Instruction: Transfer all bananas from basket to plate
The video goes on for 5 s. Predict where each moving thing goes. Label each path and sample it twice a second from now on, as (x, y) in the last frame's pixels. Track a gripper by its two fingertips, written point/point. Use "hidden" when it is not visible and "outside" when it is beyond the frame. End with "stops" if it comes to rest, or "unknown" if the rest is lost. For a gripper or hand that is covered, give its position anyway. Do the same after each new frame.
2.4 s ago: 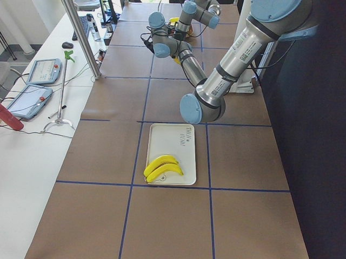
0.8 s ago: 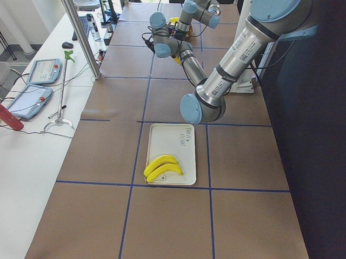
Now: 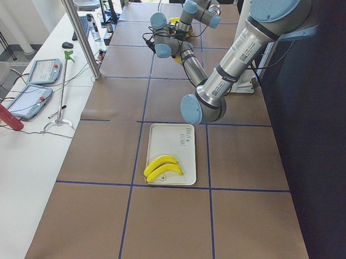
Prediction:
small yellow banana: (171, 57) (165, 63) (158, 69) (156, 85) (159, 112) (163, 139) (160, 143) (158, 146) stops
robot's left gripper: (169, 51)/(166, 47) (169, 52)/(165, 48) (159, 57)/(156, 53) (144, 78)/(140, 74) (149, 106)/(145, 103) (157, 129)/(153, 125) (167, 141)/(163, 136) (167, 142)/(162, 137) (159, 144)/(149, 131) (145, 125)/(137, 110) (152, 111)/(147, 97)
robot's right gripper: (173, 58)/(172, 55) (175, 58)/(172, 52) (175, 57)/(172, 51) (172, 51)/(169, 45) (165, 41)/(164, 36) (162, 36)/(161, 31) (162, 36)/(161, 31) (162, 36)/(161, 31) (161, 35)/(161, 29) (166, 31)/(165, 26) (178, 22)/(177, 16)

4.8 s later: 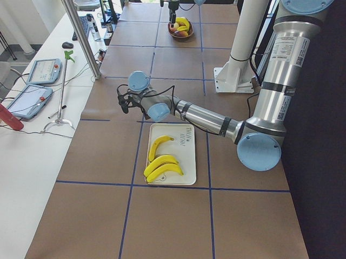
large yellow banana: (180, 22) (180, 22) (180, 22) (180, 22) (180, 22) (180, 22) (176, 21) (173, 21) (169, 20) (168, 25) (167, 30)
robot's left gripper: (147, 116)/(142, 101) (154, 108)/(150, 94) (154, 106)/(151, 92) (155, 104)/(152, 90) (155, 103)/(153, 89) (156, 103)/(153, 89) (156, 104)/(153, 90) (155, 103)/(153, 89) (155, 98)/(152, 84) (155, 90)/(152, 76) (155, 76)/(154, 61)
robot's right gripper: (173, 27)/(172, 21) (182, 19)/(180, 13) (183, 19)/(182, 14) (183, 20)/(183, 15) (182, 21)/(182, 16) (183, 24)/(183, 20) (184, 23)/(184, 21) (182, 20)/(181, 18) (172, 21)/(171, 20) (170, 23)/(169, 22) (170, 33)/(169, 33)

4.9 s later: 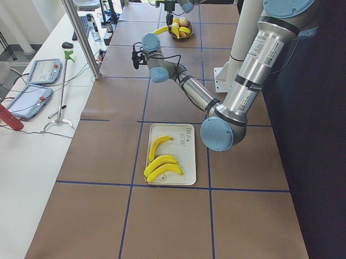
large yellow banana: (167, 30) hidden hidden hidden hidden hidden (165, 56) (157, 70) (154, 90) (158, 117) (162, 127)
robot's left gripper: (155, 77)/(153, 63) (158, 66)/(155, 53) (163, 59)/(157, 46) (167, 56)/(162, 43) (169, 57)/(164, 45) (168, 53)/(165, 48) (166, 53)/(164, 47) (155, 66)/(153, 60) (144, 96)/(139, 91) (151, 125)/(147, 121) (160, 133)/(155, 128)
robot's right gripper: (170, 31)/(169, 31) (169, 42)/(169, 43) (172, 49)/(172, 50) (176, 52)/(175, 53) (176, 52)/(175, 52) (176, 52)/(175, 52) (176, 47)/(174, 49) (168, 44)/(169, 44) (161, 41)/(163, 38) (159, 36)/(160, 31) (159, 34)/(160, 29)

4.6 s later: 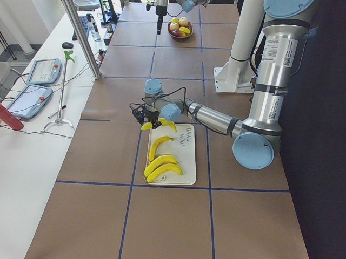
large yellow banana: (159, 124) (164, 128) (168, 133) hidden hidden hidden hidden (168, 132) stops
robot's left gripper: (154, 129)/(151, 124) (160, 134)/(155, 127) (158, 140)/(154, 127) (146, 161)/(150, 145) (147, 181)/(154, 163) (153, 188)/(159, 169) (154, 189)/(161, 171) (158, 192)/(164, 173) stops
robot's right gripper: (159, 35)/(160, 30) (159, 34)/(160, 29) (158, 29)/(158, 23) (160, 15)/(158, 9) (167, 2)/outside outside stops

